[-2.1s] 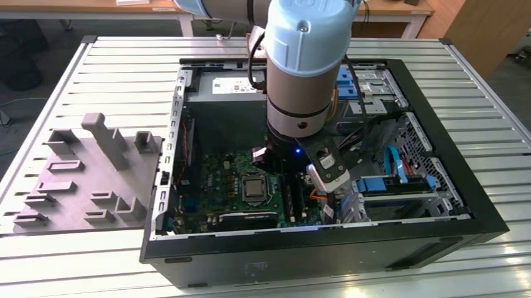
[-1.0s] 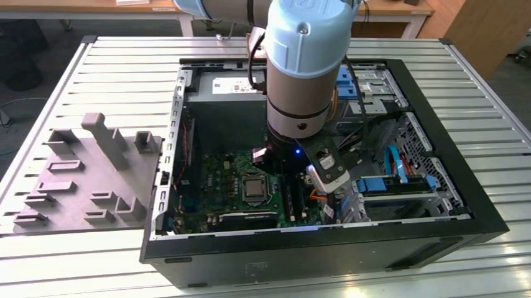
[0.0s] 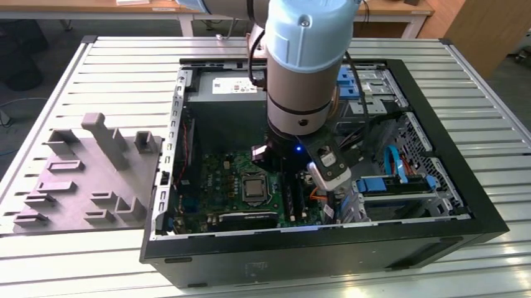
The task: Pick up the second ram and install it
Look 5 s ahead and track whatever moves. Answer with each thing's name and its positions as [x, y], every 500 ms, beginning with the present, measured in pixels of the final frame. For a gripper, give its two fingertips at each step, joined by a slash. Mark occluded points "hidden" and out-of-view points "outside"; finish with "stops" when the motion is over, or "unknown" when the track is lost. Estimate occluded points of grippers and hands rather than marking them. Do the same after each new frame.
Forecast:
gripper: [292, 179]/[287, 179] [292, 175]/[288, 176] [292, 175]/[288, 176] [290, 175]/[290, 175] [290, 175]/[290, 175] [290, 175]/[290, 175] [290, 175]/[290, 175] [290, 173]/[290, 173] [290, 170]/[289, 170] [289, 167]/[289, 167] [288, 164]/[288, 164]

